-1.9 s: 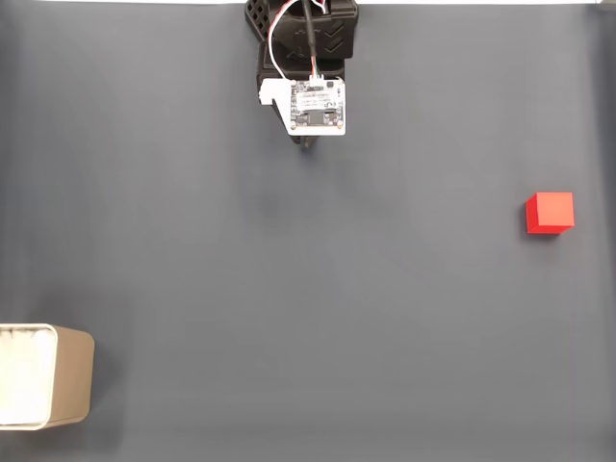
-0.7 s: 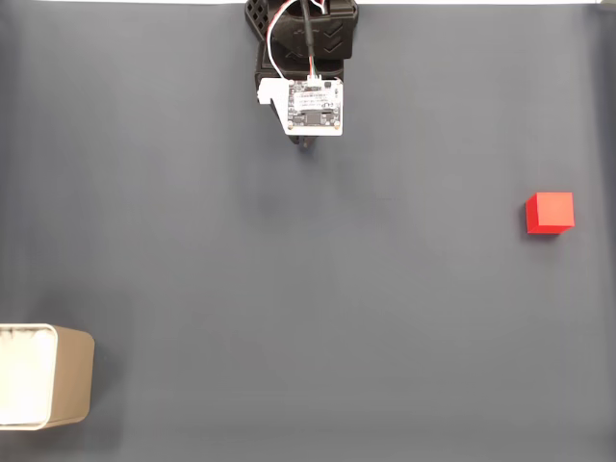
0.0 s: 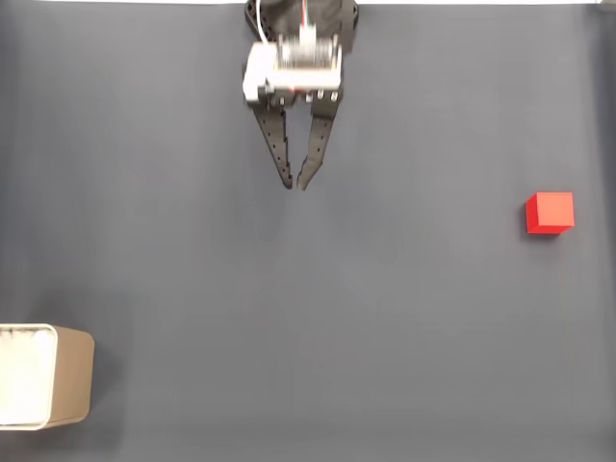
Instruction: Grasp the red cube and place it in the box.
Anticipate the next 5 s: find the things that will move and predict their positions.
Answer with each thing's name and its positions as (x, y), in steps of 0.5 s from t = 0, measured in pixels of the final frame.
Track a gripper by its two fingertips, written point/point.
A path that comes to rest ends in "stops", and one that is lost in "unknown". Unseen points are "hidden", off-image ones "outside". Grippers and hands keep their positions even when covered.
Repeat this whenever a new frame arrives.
black robot gripper: (290, 188)/(301, 190) (292, 174)/(307, 174) (307, 175)/(320, 176) (340, 180)/(353, 181) (390, 174)/(403, 173) (443, 165)/(457, 160) (486, 155)/(499, 148) (513, 147)/(525, 138) (527, 148)/(549, 125) (533, 158)/(570, 112) (532, 172)/(576, 109)

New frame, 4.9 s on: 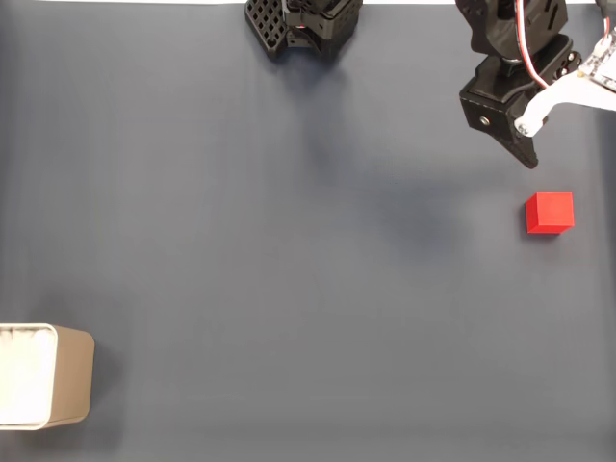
red cube: (550, 213) (550, 213) (550, 213) (550, 213) (550, 213) (550, 213) (552, 205) (555, 195) (557, 186) stops
black robot gripper: (533, 167)/(576, 104) (529, 185)/(576, 123) (526, 199)/(575, 138) (524, 210)/(574, 150) (526, 219)/(575, 161) (530, 228)/(580, 172) (538, 223)/(585, 167) (547, 215)/(591, 159) (555, 207)/(597, 150) (548, 199)/(585, 154) (544, 194)/(579, 158)

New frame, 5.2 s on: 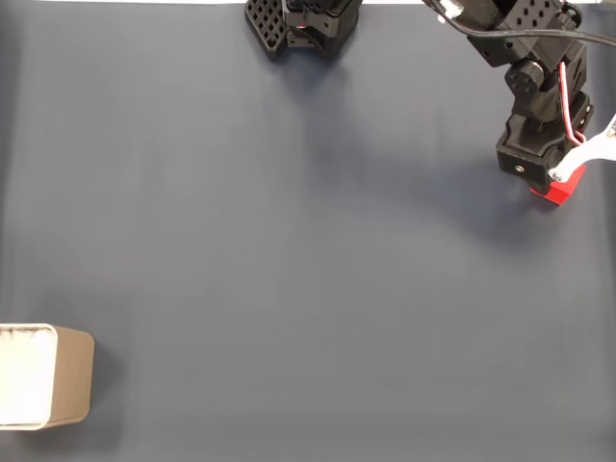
red cube: (557, 182) (557, 184) (557, 186) (556, 188) (556, 193) (560, 211) (529, 236) (475, 267) (418, 298) (353, 312) (263, 316)
black robot gripper: (544, 193)/(577, 159) (545, 200)/(575, 166) (544, 202)/(574, 168) (543, 204)/(573, 171) (542, 210)/(572, 176) (540, 227)/(572, 191) (507, 253)/(545, 218) (451, 279)/(496, 251) (390, 306)/(443, 287) (325, 316)/(381, 310) (236, 315)/(292, 323)

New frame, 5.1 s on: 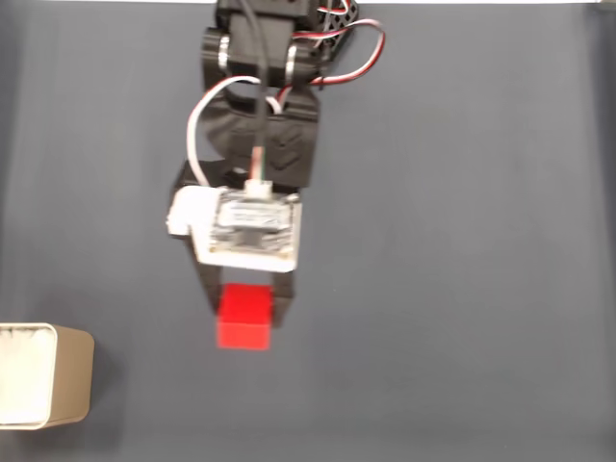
red cube: (244, 317) (158, 333) (93, 348) (48, 355) (17, 365) (4, 370) (0, 359) (0, 361) (1, 367) (14, 375) (34, 381)
black robot gripper: (218, 315)/(274, 325) (134, 326)/(189, 347) (72, 340)/(123, 368) (28, 343)/(77, 376) (0, 352)/(45, 389) (0, 354)/(23, 392) (0, 349)/(2, 387) (0, 352)/(4, 389) (0, 353)/(14, 393) (0, 353)/(65, 390) (0, 352)/(129, 387)

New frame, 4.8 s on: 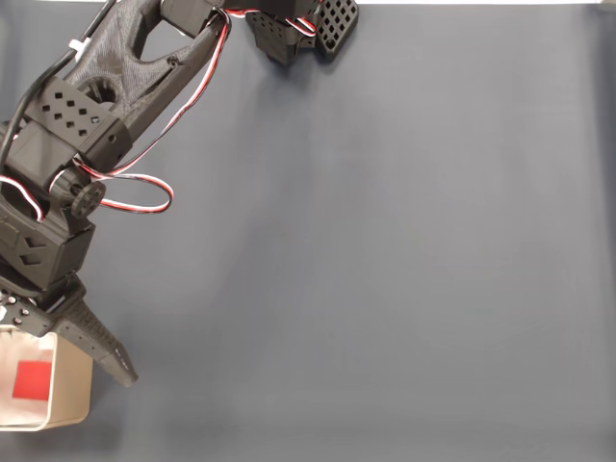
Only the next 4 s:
black robot gripper: (0, 352)/(132, 383) (0, 352)/(125, 392) (0, 353)/(120, 396) (22, 376)/(59, 398) (243, 321)/(258, 326) (304, 227)/(316, 228) (300, 166)/(310, 169) (300, 148)/(306, 148) (300, 147)/(306, 147)

